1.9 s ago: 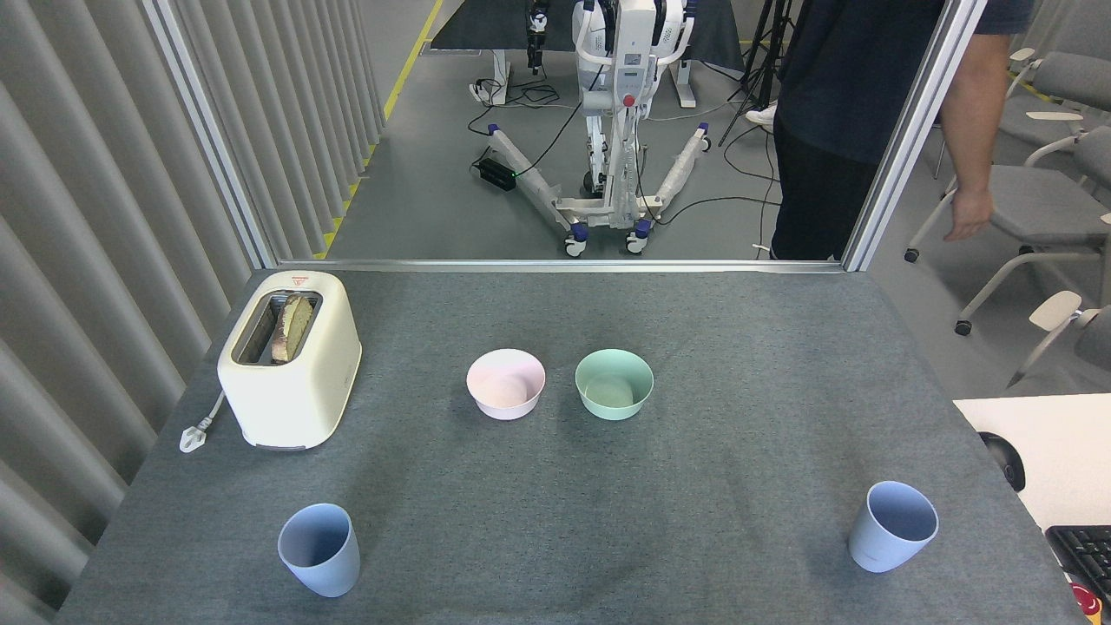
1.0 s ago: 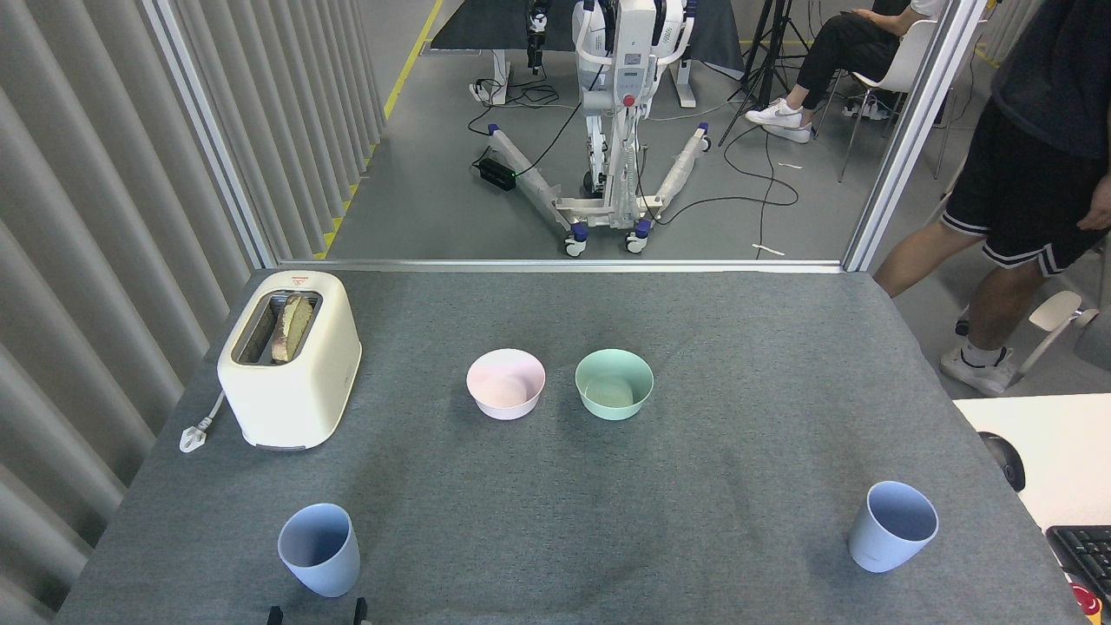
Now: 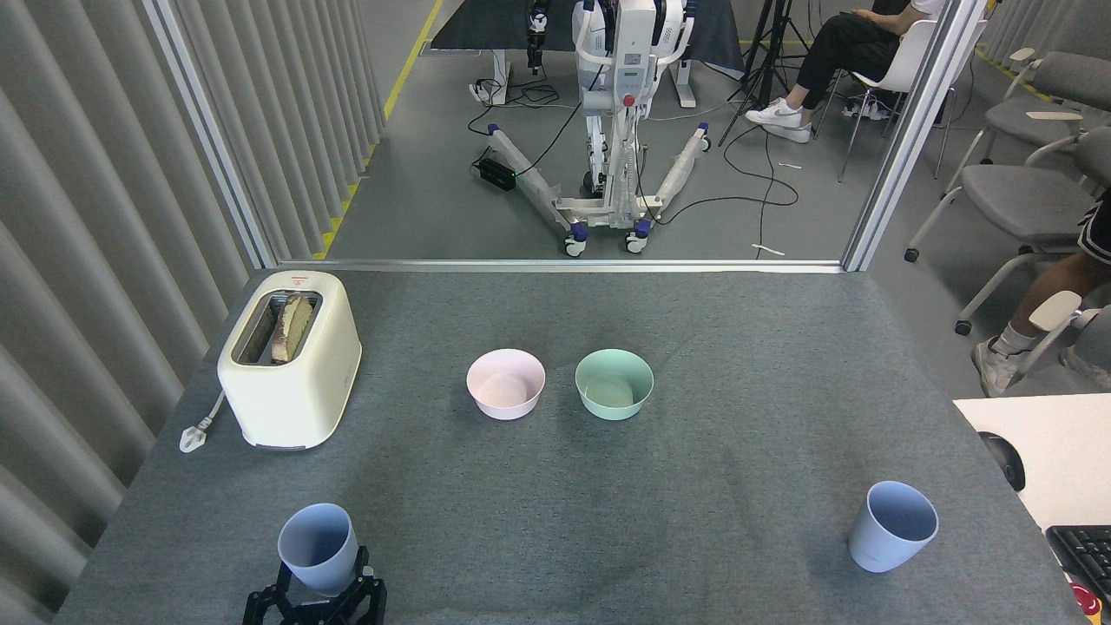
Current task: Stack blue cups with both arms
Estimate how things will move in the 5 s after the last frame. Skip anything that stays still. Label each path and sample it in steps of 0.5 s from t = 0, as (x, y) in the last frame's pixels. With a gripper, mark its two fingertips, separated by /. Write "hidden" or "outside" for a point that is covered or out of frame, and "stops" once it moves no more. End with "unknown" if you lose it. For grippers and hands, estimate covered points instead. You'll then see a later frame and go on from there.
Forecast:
blue cup: (319, 550) (349, 543) (490, 564) (553, 570) stops
robot's left gripper: (311, 553)/(361, 548) (329, 531)/(370, 530) (515, 557)/(552, 579) (551, 568)/(589, 595) (540, 562)/(600, 603) (535, 570)/(599, 612) (515, 591)/outside outside outside stops
robot's right gripper: outside outside outside outside outside outside outside outside outside (924, 585)/(846, 574) (914, 551)/(839, 541)

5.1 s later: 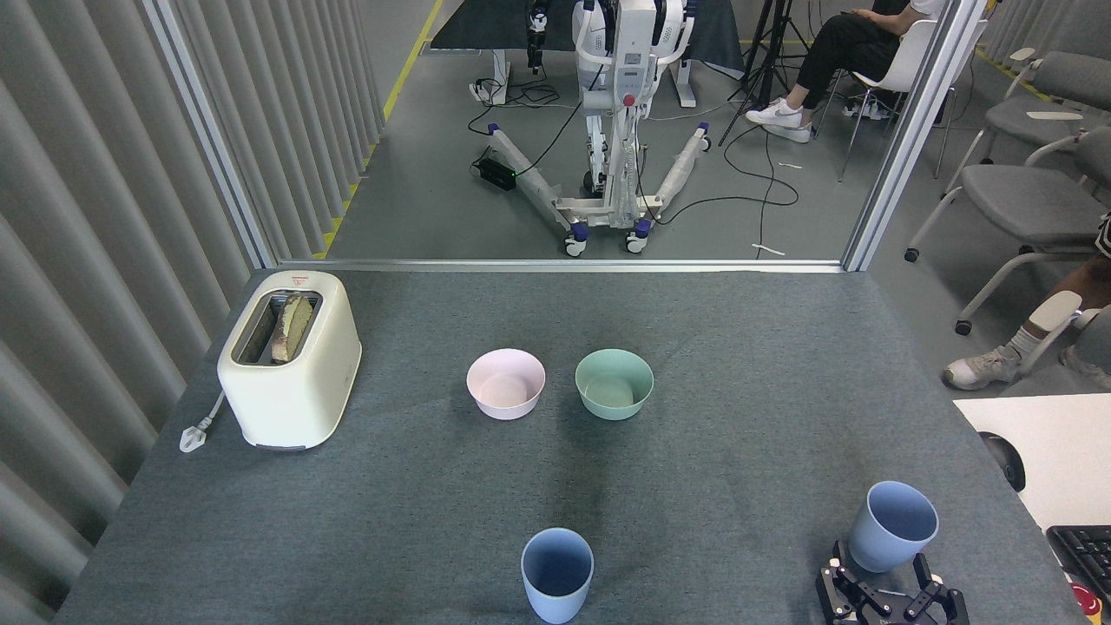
blue cup: (892, 526) (892, 526) (896, 524) (865, 475) (689, 425) (580, 496) (556, 527) (562, 528) (559, 546) stops
robot's right gripper: (913, 548)/(839, 538) (920, 539)/(846, 530) (908, 527)/(855, 521) (905, 465)/(855, 463) (681, 422)/(635, 441) (578, 499)/(530, 528) (568, 519)/(519, 549) (576, 520)/(528, 549) (592, 519)/(521, 561) (590, 516)/(519, 558) (635, 469)/(557, 505)

